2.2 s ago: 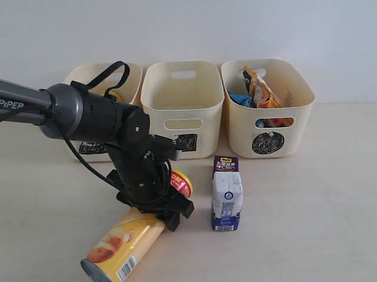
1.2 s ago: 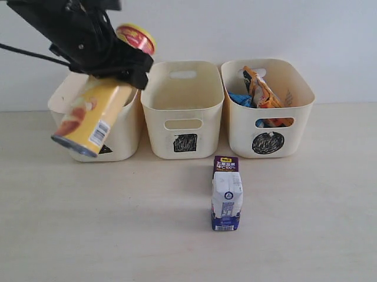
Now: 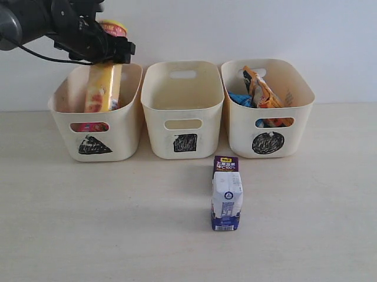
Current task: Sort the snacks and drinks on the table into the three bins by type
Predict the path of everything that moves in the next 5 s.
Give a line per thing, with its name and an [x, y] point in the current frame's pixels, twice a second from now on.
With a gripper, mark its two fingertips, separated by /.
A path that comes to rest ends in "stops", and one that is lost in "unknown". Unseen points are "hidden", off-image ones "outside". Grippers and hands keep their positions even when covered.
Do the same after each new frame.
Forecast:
yellow chip can: [105, 73] [116, 107] stops
white and blue milk carton: [227, 201] [227, 201] [227, 201] [227, 201] [227, 201] [227, 201] [227, 201] [227, 201] [227, 200] [228, 150] [213, 72]
robot's left gripper: [100, 57]/[129, 59] [94, 60]/[128, 63] [96, 63]/[98, 64] [89, 74]/[90, 74] [110, 84]/[112, 85] [181, 114]/[183, 116] [224, 163]/[239, 220] [233, 172]/[248, 225] [235, 191]/[242, 216] [238, 143]/[249, 168] [209, 46]/[226, 68]

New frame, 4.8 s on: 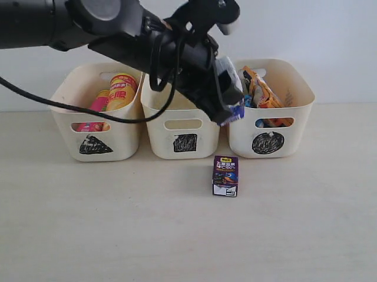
white and blue milk carton: [227, 91] [191, 42] [183, 60] [185, 70] [187, 92] [188, 125] [188, 132] [188, 132] hidden hidden hidden
robot's left gripper: [226, 74]/[241, 98] [185, 30]/[204, 49] [173, 46]/[191, 62] [182, 54]/[199, 69] [178, 57]/[208, 83] [188, 46]/[201, 58] [169, 61]/[171, 63] [191, 109]/[192, 110] [225, 151]/[226, 153] [221, 166]/[238, 180] [211, 156]/[253, 175]

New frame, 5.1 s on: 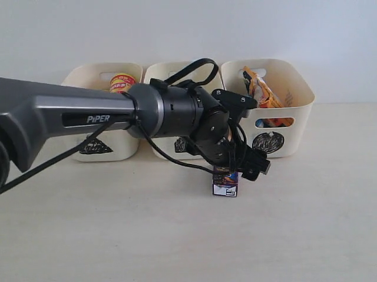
purple juice box: [226, 176] [225, 176] [220, 176] [208, 163] [208, 100] [183, 49] [179, 91] [181, 130] stops
robot's left gripper: [214, 156]/[255, 174] [207, 169]/[245, 188] [217, 175]/[236, 185] [205, 170]/[222, 186] [203, 93]/[222, 110] [169, 42]/[189, 52] [165, 60]/[195, 74] [137, 62]/[143, 66] [101, 89]/[103, 90] [44, 102]/[47, 103] [13, 98]/[15, 100]

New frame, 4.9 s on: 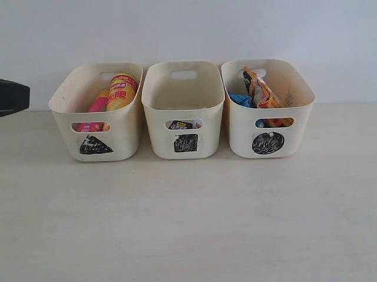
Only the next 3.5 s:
robot's left gripper: [18, 92]/[20, 93] outside outside outside outside stops

